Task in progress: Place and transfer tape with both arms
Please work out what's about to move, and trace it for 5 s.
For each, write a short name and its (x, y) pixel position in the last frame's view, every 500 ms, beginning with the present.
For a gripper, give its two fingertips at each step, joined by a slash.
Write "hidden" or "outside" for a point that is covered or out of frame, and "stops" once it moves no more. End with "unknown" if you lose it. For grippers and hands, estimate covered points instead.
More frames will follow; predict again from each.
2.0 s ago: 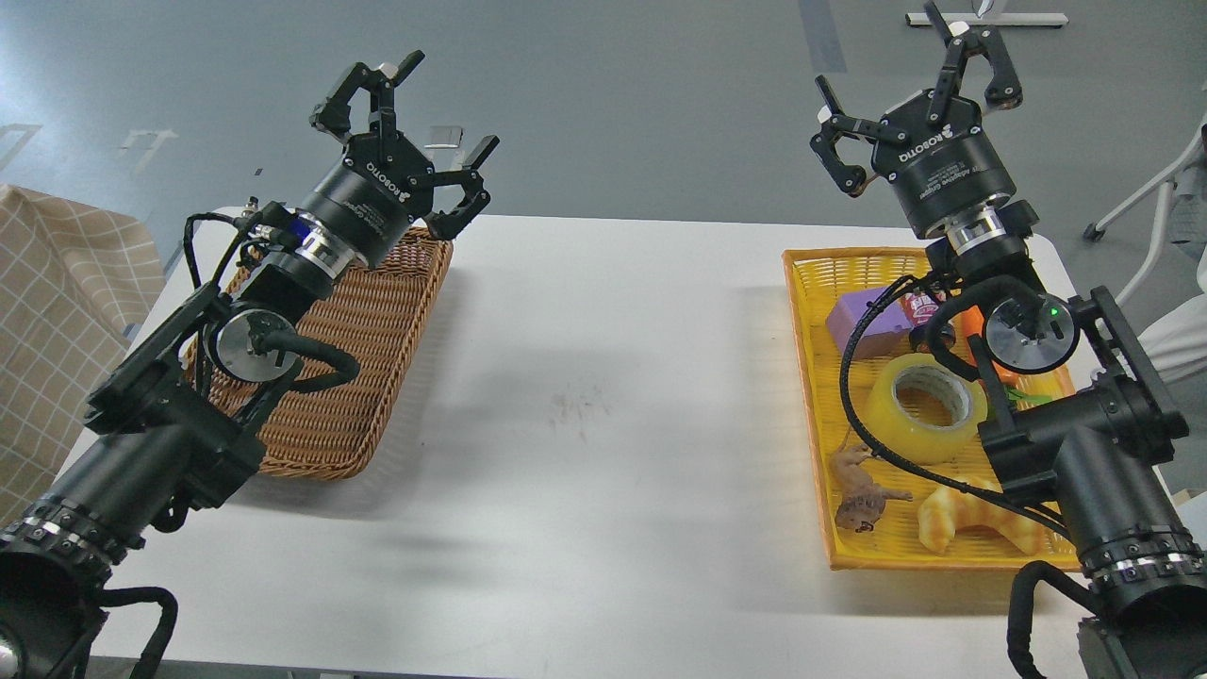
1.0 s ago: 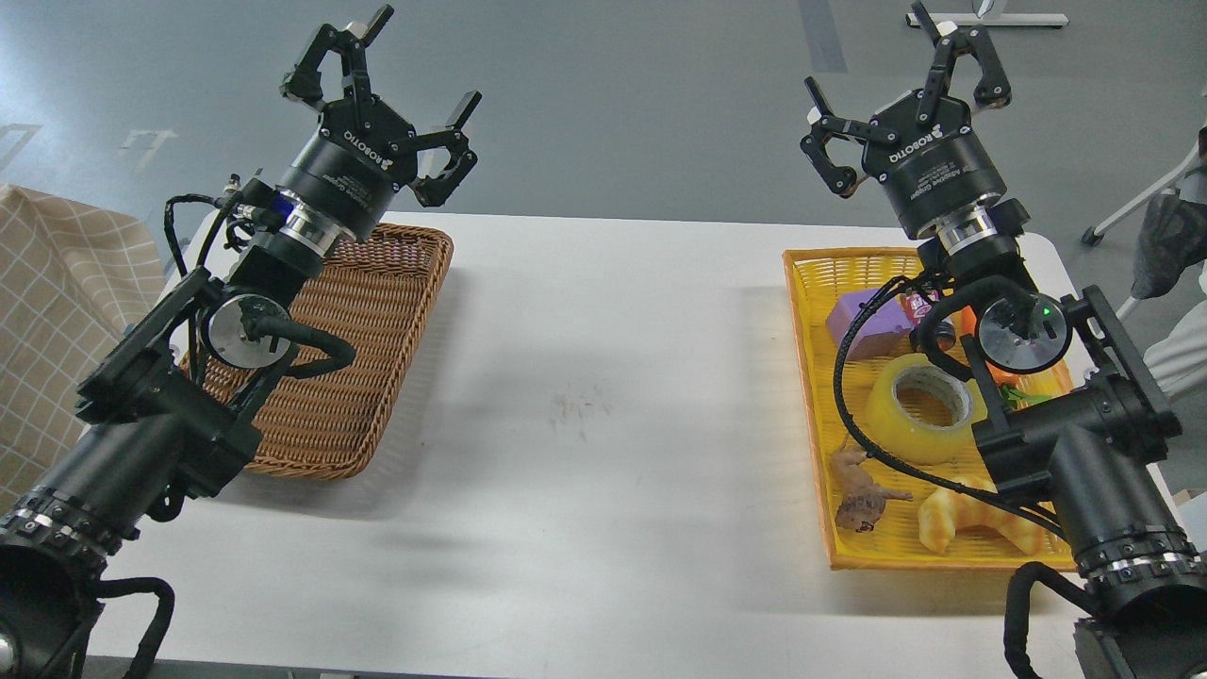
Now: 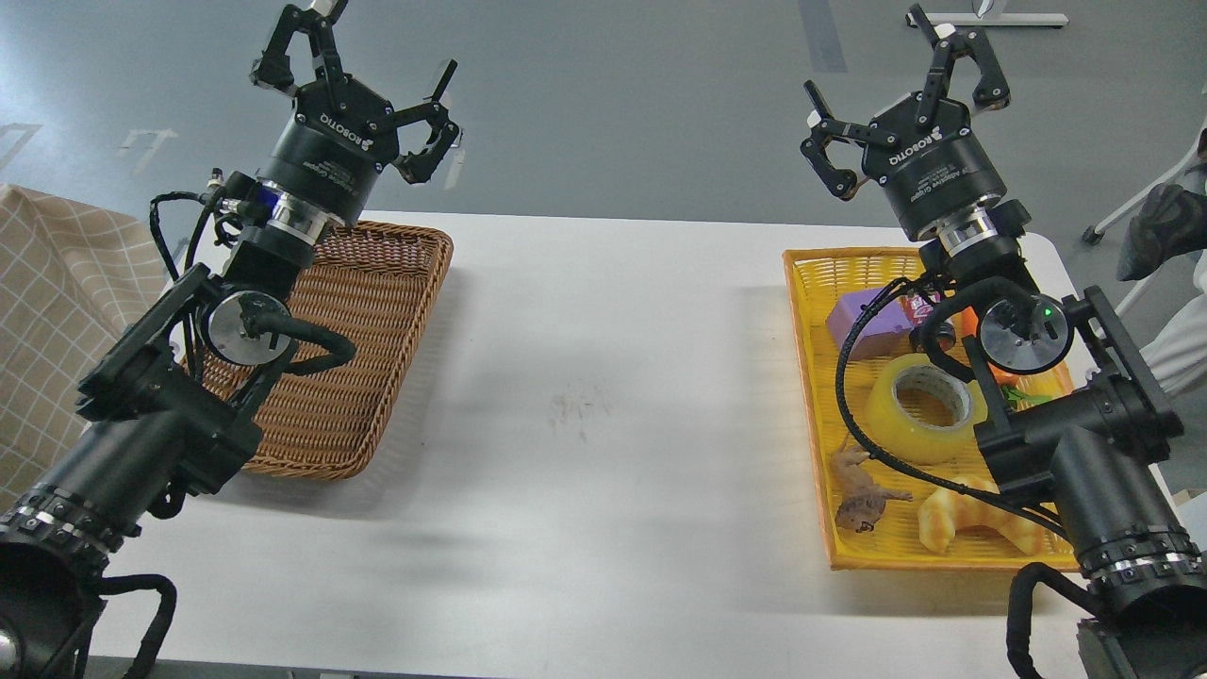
robot's left gripper: outside/(439, 57) outside/(447, 65) (376, 4)/(462, 79) (370, 2)/(457, 77) (369, 2)/(456, 77) outside/(447, 69) outside/(438, 70) stops
robot's right gripper: (912, 14)/(815, 81) (904, 18)/(809, 86) (890, 19)/(805, 98) (920, 33)/(859, 125) (923, 92)/(931, 166) (918, 237)/(982, 252) (955, 307)/(1028, 309) (963, 366)/(1037, 361) (968, 375)/(1029, 373) (948, 380)/(997, 377) (965, 395)/(965, 395)

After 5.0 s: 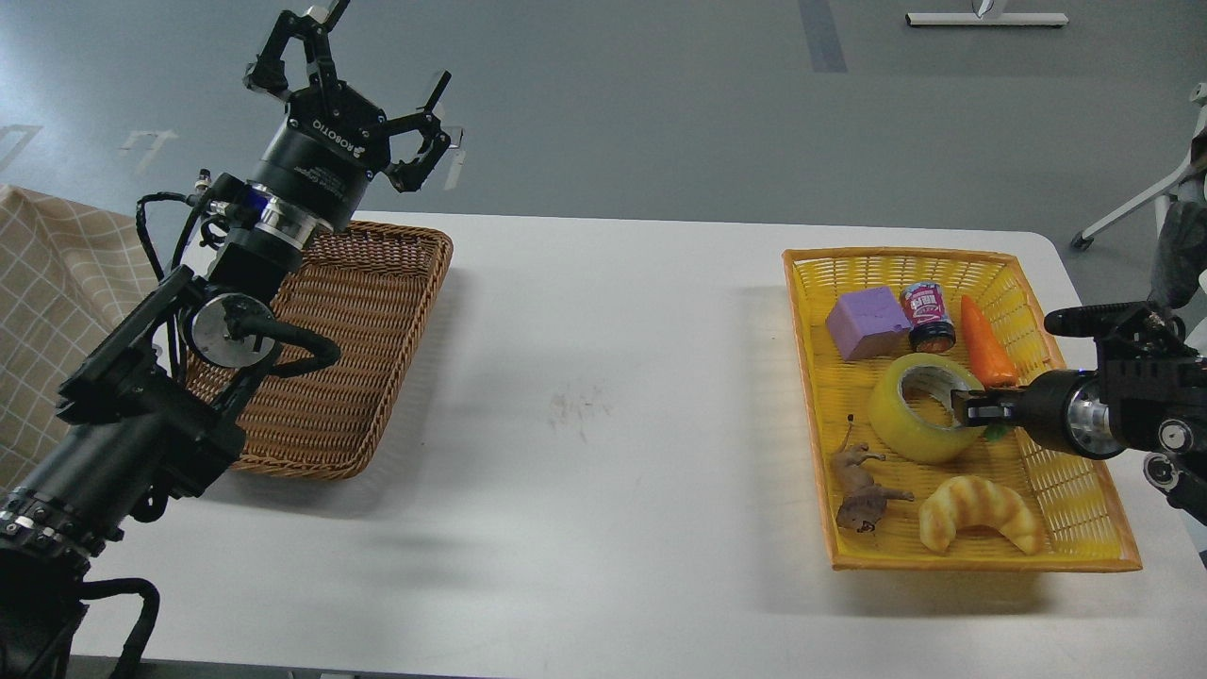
yellow tape roll: (928, 407) (920, 308) (817, 301) (713, 295) (621, 307) (606, 370) (613, 384) (627, 385) stops
robot's right gripper: (965, 396)/(965, 396) (964, 295)/(964, 295) (882, 195)/(882, 195) (746, 215)/(746, 215) (652, 285)/(652, 285) (629, 346)/(629, 346) (653, 351)/(653, 351) (656, 358)/(656, 358) (628, 368)/(689, 338) (617, 287)/(683, 262) (699, 6)/(758, 42)

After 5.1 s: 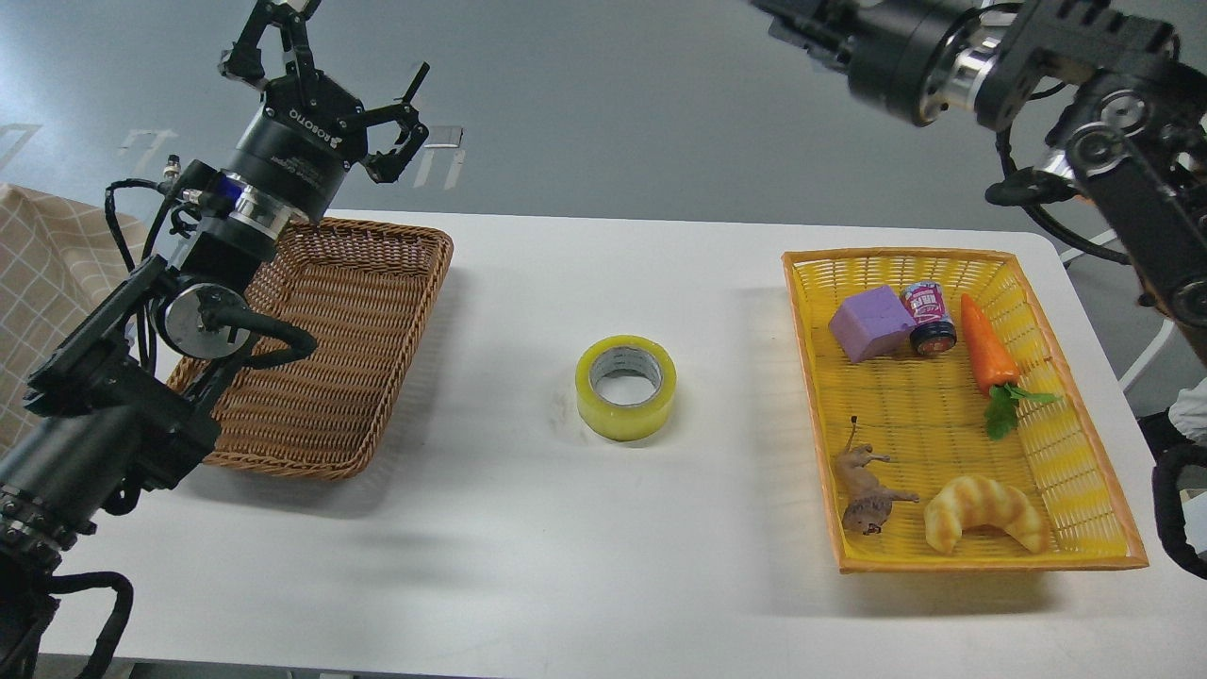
robot's left gripper: outside/(414, 60) outside/(392, 51) outside/(422, 63) (467, 30)/(461, 92) (584, 156)/(532, 145) (601, 282)/(547, 235) (620, 320)/(565, 274) (624, 323)/(563, 288) (636, 350)/(577, 316) (627, 362)/(568, 331) (615, 362)/(603, 356)
robot's right gripper: outside/(782, 2) outside outside/(927, 10) (982, 8)/(872, 75) (955, 95)/(857, 152) (965, 127)/(869, 179) (965, 135)/(870, 186) stops

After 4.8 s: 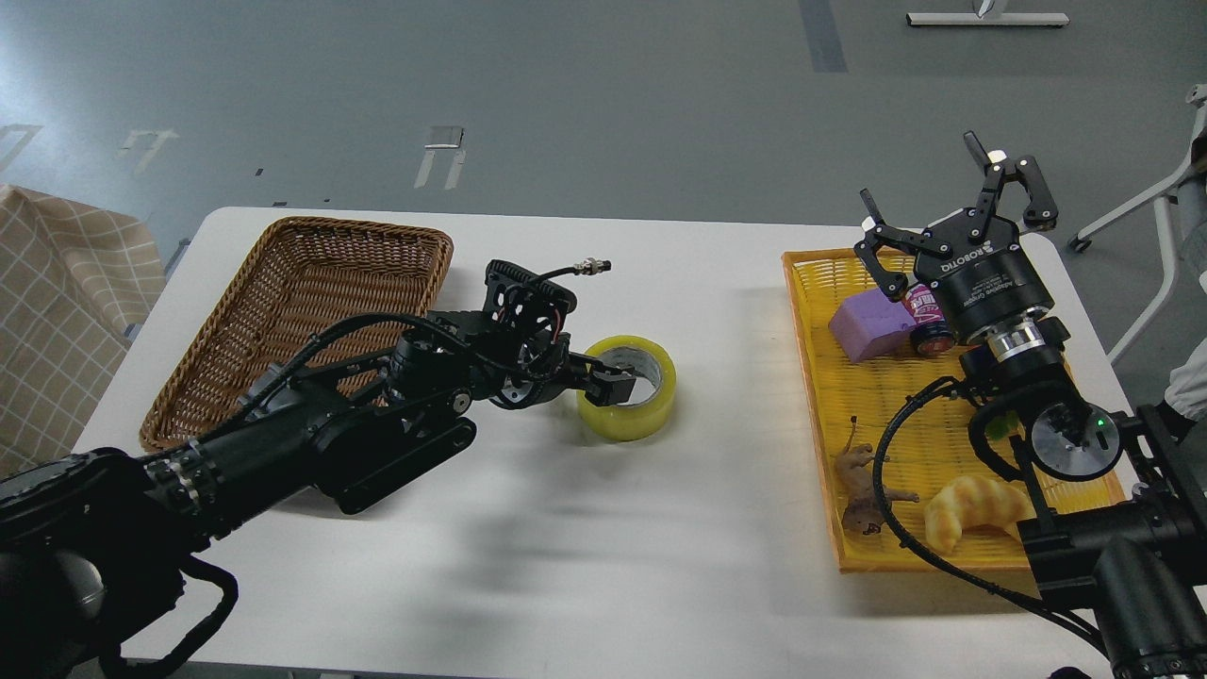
yellow tape roll: (626, 387) (628, 389) (617, 346) (541, 244) (413, 195) (357, 240) (322, 304) (314, 332) (311, 339) stops
robot's left gripper: (626, 366)/(587, 346) (608, 362)/(608, 362) (599, 327)/(599, 327) (526, 223)/(526, 223) (380, 166)/(380, 166) (294, 228)/(294, 228) (287, 289)/(287, 289) (282, 316)/(282, 316) (282, 321)/(281, 321) (313, 316)/(250, 309) (384, 104)/(328, 129)

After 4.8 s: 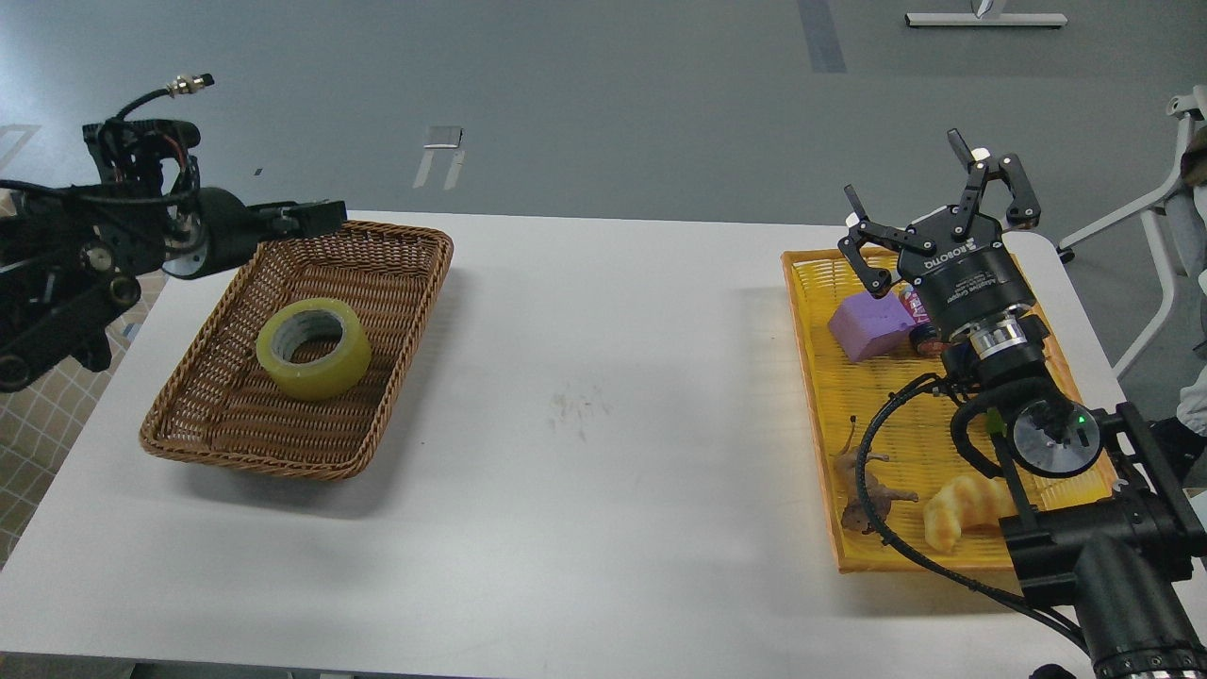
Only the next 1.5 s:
robot's left gripper: (343, 204)/(282, 207) (459, 7)/(444, 85) outside/(489, 38) (398, 46)/(472, 124)
robot's right gripper: (949, 136)/(855, 186) (954, 106)/(857, 159) (958, 59)/(856, 117) (921, 35)/(823, 100)

